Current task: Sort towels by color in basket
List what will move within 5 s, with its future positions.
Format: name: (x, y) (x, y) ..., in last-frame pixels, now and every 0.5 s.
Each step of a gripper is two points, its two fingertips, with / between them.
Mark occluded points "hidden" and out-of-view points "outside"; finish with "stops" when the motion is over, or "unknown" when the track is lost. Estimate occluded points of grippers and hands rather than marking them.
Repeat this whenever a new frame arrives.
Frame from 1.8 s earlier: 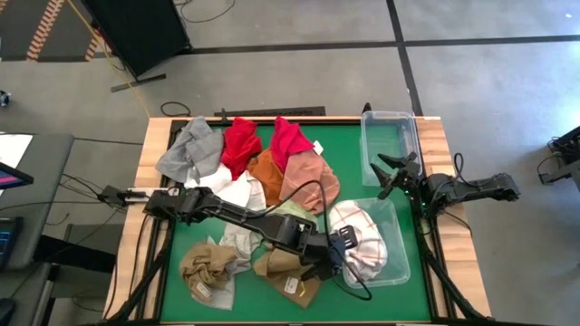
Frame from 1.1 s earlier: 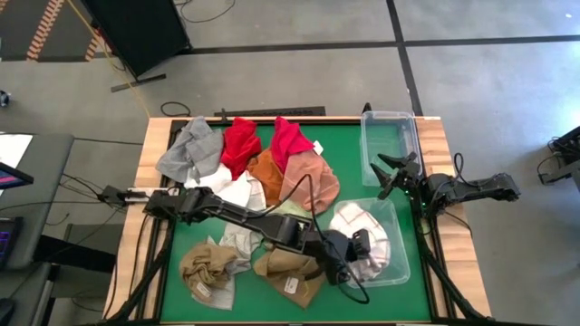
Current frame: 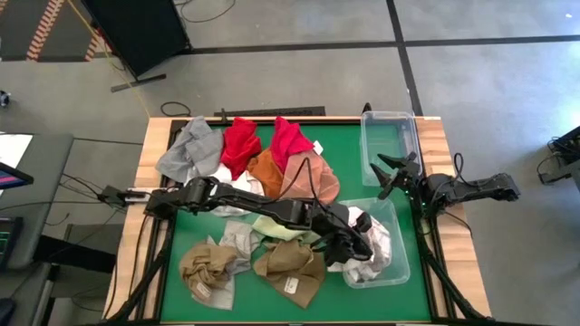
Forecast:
white plaid towel: (362, 244) (362, 244) (362, 244) (362, 244) (361, 245) (359, 246) (354, 247) (356, 249) (366, 249) (378, 248) (379, 247)
clear plastic bin: (372, 243) (372, 243) (372, 243) (372, 243) (372, 243) (370, 243) (362, 243) (359, 243) (371, 245) (386, 247) (388, 247)
robot's left gripper: (371, 254)/(371, 254) (375, 247)/(368, 254) (367, 237)/(358, 246) (360, 229)/(353, 238) (369, 236)/(369, 237) (355, 236)/(355, 236) (345, 240)/(345, 240) (355, 242)/(353, 244) (375, 236)/(367, 246) (348, 255)/(337, 263) (362, 250)/(353, 258)

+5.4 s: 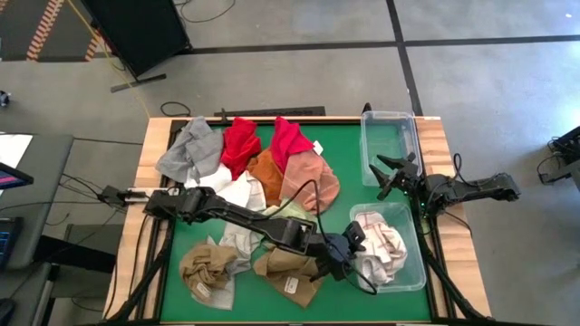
robot's left gripper: (364, 249)/(358, 255) (369, 252)/(369, 252) (367, 251)/(363, 256) (358, 231)/(349, 243) (295, 195)/(290, 209) (269, 185)/(266, 199) (247, 184)/(246, 198) (238, 201)/(238, 213) (223, 191)/(227, 202) (221, 191)/(226, 206) (228, 200)/(231, 215)
robot's right gripper: (370, 165)/(377, 156) (370, 165)/(377, 156) (370, 165)/(377, 156) (370, 165)/(377, 156) (370, 165)/(377, 156) (370, 165)/(377, 156) (371, 164)/(377, 157) (372, 161)/(378, 155) (368, 171)/(370, 164) (371, 185)/(369, 175) (374, 199)/(369, 182)

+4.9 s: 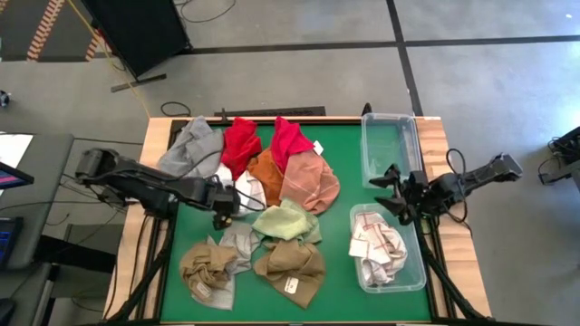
plain white towel: (232, 191) (236, 193) (246, 195) (268, 195) (284, 194) (281, 201) (276, 199) (275, 199) (274, 200) (275, 201) (282, 200)
robot's left gripper: (224, 195)/(228, 211) (232, 207)/(232, 208) (247, 202)/(247, 202) (274, 193)/(274, 193) (294, 182)/(294, 182) (276, 198)/(276, 198) (268, 195)/(268, 195) (268, 190)/(268, 199) (267, 192)/(266, 204) (259, 201)/(257, 212) (257, 209)/(255, 221)
robot's right gripper: (375, 197)/(370, 181) (355, 214)/(351, 192) (328, 233)/(325, 209) (303, 235)/(303, 211) (307, 229)/(309, 207) (314, 233)/(315, 212) (302, 223)/(305, 203) (290, 210)/(293, 192) (283, 208)/(285, 192) (284, 199)/(284, 199) (289, 189)/(289, 188)

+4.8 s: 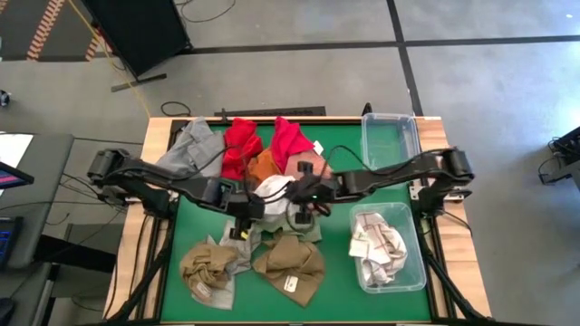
plain white towel: (276, 201) (297, 204) (341, 224) (374, 235) (378, 244) (380, 249) stops
robot's right gripper: (284, 192)/(284, 191) (306, 194)/(306, 193) (357, 216)/(357, 216) (395, 232)/(395, 232) (381, 259)/(381, 258) (375, 266)/(375, 264) (380, 263)/(381, 255) (374, 251)/(377, 239) (380, 244)/(381, 238) (372, 237)/(373, 231) (369, 242)/(370, 235)

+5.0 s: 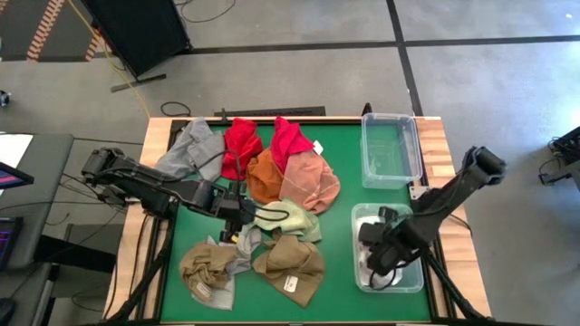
khaki towel: (292, 269) (292, 269) (292, 269) (292, 269) (292, 269) (292, 269) (292, 269) (289, 270) (287, 270) (290, 265) (341, 246)
robot's left gripper: (248, 209)/(246, 221) (248, 211)/(246, 223) (242, 215)/(239, 227) (232, 226)/(228, 238) (232, 240)/(228, 252) (229, 244)/(224, 256) (231, 243)/(227, 255) (232, 243)/(228, 255) (233, 243)/(228, 255) stops
robot's right gripper: (369, 242)/(370, 235) (374, 247)/(375, 240) (376, 245)/(378, 239) (373, 238)/(374, 231) (350, 239)/(351, 225) (321, 254)/(319, 236) (299, 267)/(296, 250) (298, 284)/(292, 269) (297, 276)/(294, 267) (299, 271)/(298, 269) (350, 245)/(350, 243)

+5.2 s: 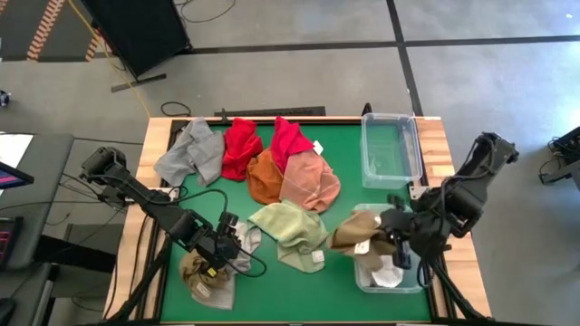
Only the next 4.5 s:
khaki towel: (362, 238) (369, 243) (376, 247) (380, 248) stops
robot's right gripper: (370, 237)/(370, 235) (384, 250)/(384, 248) (372, 262)/(373, 260) (373, 264)/(374, 258) (377, 259)/(379, 248) (370, 251)/(370, 240) (343, 249)/(341, 237) (313, 246)/(311, 231) (291, 243)/(289, 224) (292, 254)/(291, 236)

